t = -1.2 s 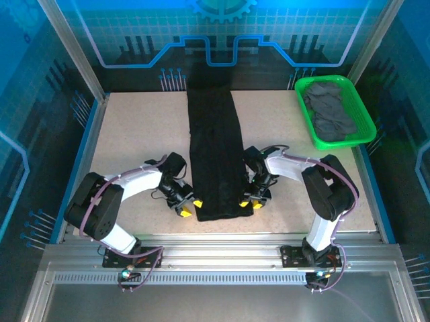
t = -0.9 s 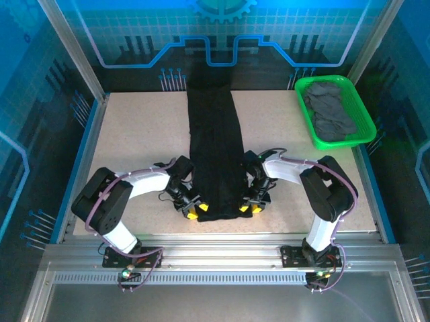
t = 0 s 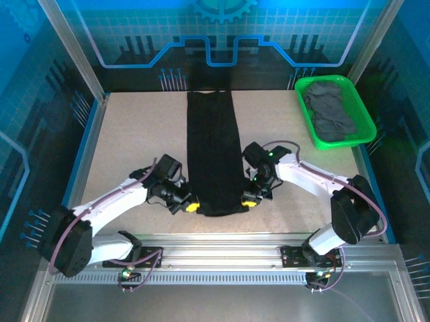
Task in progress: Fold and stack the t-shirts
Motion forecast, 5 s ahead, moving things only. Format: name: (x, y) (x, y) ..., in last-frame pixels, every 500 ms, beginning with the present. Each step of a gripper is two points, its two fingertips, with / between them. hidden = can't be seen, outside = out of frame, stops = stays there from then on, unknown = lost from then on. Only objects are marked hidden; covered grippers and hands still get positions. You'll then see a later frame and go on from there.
black t-shirt: (216, 157) (214, 137) (213, 133) (213, 133) (213, 133) (213, 124) (214, 142) (216, 160) (218, 149) (217, 138) (216, 134)
robot's left gripper: (197, 207)/(197, 207) (194, 150)/(194, 150) (191, 136)/(193, 132) (183, 159)/(187, 150) (190, 177)/(194, 167) (195, 158)/(195, 158) (190, 142)/(190, 142) (189, 197)/(189, 197) (191, 149)/(191, 149) (195, 117)/(197, 111) (200, 140)/(205, 130)
robot's right gripper: (246, 204)/(246, 204) (238, 151)/(238, 151) (229, 130)/(236, 134) (242, 141)/(253, 147) (234, 163)/(244, 170) (236, 157)/(236, 157) (238, 141)/(238, 141) (241, 195)/(241, 195) (243, 160)/(243, 160) (235, 114)/(244, 128) (250, 126)/(261, 137)

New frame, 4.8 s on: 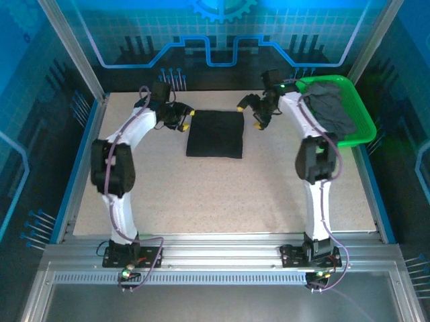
black t-shirt: (216, 134) (216, 134) (210, 131) (178, 121) (138, 116) (131, 116) stops
robot's left gripper: (188, 125)/(193, 115) (223, 161)/(228, 151) (228, 153)/(229, 151) (186, 137)/(186, 136) (144, 127)/(144, 126) (140, 127)/(140, 126) (135, 141)/(145, 128) (132, 151)/(149, 133) (123, 168)/(146, 162) (127, 152)/(149, 146) (134, 148)/(156, 145)
robot's right gripper: (240, 111)/(253, 124) (254, 147)/(263, 156) (260, 144)/(267, 153) (259, 145)/(265, 153) (243, 141)/(250, 148) (236, 131)/(243, 138) (232, 127)/(245, 139) (263, 117)/(281, 130) (286, 156)/(310, 157) (278, 150)/(301, 148) (277, 152)/(299, 148)

